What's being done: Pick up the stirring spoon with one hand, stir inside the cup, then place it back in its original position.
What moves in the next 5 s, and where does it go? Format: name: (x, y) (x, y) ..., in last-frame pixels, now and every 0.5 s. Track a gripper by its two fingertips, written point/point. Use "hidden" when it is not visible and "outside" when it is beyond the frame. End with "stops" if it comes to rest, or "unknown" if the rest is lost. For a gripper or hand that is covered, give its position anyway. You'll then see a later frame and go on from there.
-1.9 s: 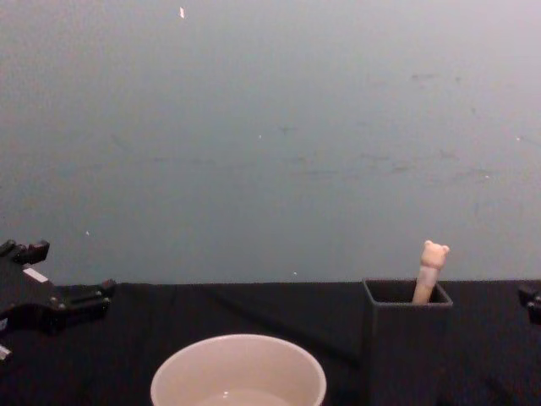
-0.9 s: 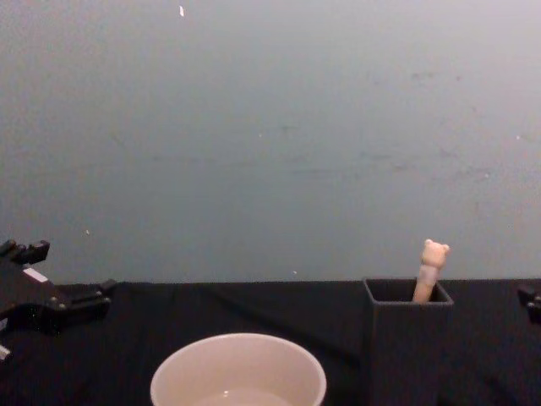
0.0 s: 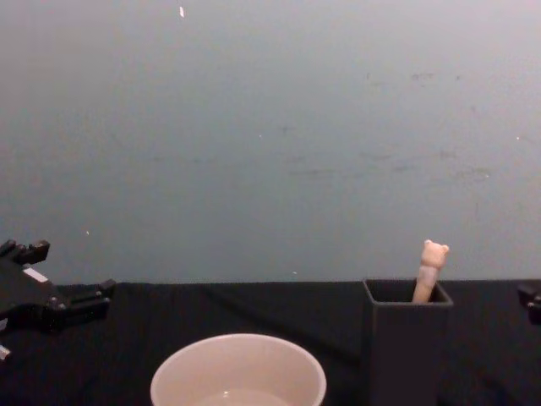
spoon with bear-shaped handle: (414, 320) (414, 320) (414, 320) (414, 320) (414, 320) (414, 320) (414, 320) (414, 320) (412, 314) (410, 306) (407, 297)
robot's right gripper: (528, 294)/outside (528, 294)/outside (525, 283)/outside (487, 276)/(536, 258) (437, 275)/(483, 260) (398, 264)/(444, 247) (386, 267)/(432, 250) (388, 266)/(431, 250) (397, 262)/(422, 253) (407, 260)/(417, 256) (399, 234)/(409, 230)

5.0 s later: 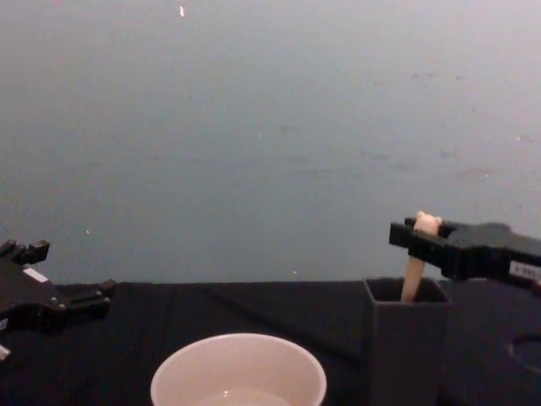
spoon with bear-shaped handle: (407, 297) (400, 240) (393, 183) (347, 177) (290, 229) (265, 289) (252, 309) (254, 325) (277, 333) (266, 344) (235, 336)
robot's right gripper: (399, 234)/(409, 230) (408, 167)/(419, 161) (410, 97)/(422, 92) (342, 104)/(353, 99) (278, 155)/(289, 148) (249, 215)/(259, 205) (229, 251)/(240, 240) (230, 257)/(241, 246) (261, 258)/(271, 247) (246, 278)/(257, 266) (209, 271)/(221, 259)

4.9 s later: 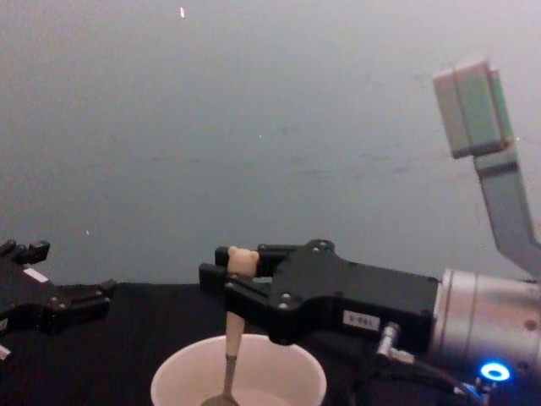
spoon with bear-shaped handle: (230, 341) (255, 319) (245, 325) (235, 330) (230, 336) (248, 343) (266, 349) (259, 349) (242, 334) (264, 319) (274, 342)
robot's right gripper: (210, 275)/(221, 263) (235, 252)/(246, 242) (259, 256)/(270, 245) (231, 289)/(242, 275) (205, 266)/(217, 254) (231, 258)/(242, 248) (266, 268)/(276, 258) (231, 298)/(242, 285) (214, 263)/(226, 252) (240, 253)/(252, 243) (261, 273)/(272, 262)

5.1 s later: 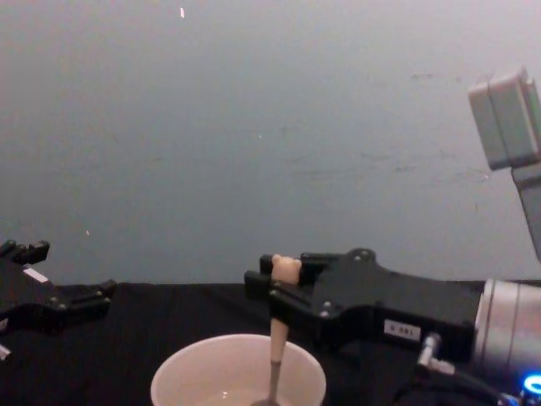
spoon with bear-shaped handle: (276, 348) (242, 344) (256, 329) (270, 294) (313, 201) (397, 156) (434, 183) (423, 227) (418, 260) (413, 294) (410, 320)
robot's right gripper: (256, 279)/(267, 268) (215, 286)/(226, 274) (233, 262)/(245, 251) (247, 242)/(258, 232) (298, 120)/(310, 113) (397, 80)/(409, 73) (433, 105)/(444, 98) (411, 164)/(422, 157) (396, 232)/(407, 225) (394, 253)/(405, 246) (388, 255)/(408, 242)

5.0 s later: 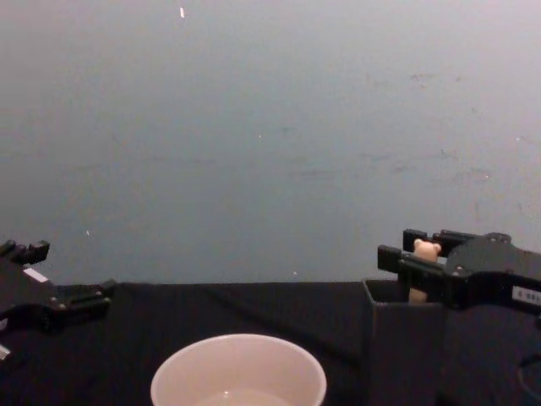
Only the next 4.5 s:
robot's right gripper: (388, 255)/(408, 242) (375, 263)/(418, 234) (398, 161)/(451, 138) (464, 226)/(526, 205) (463, 265)/(524, 244) (463, 260)/(524, 239) stops

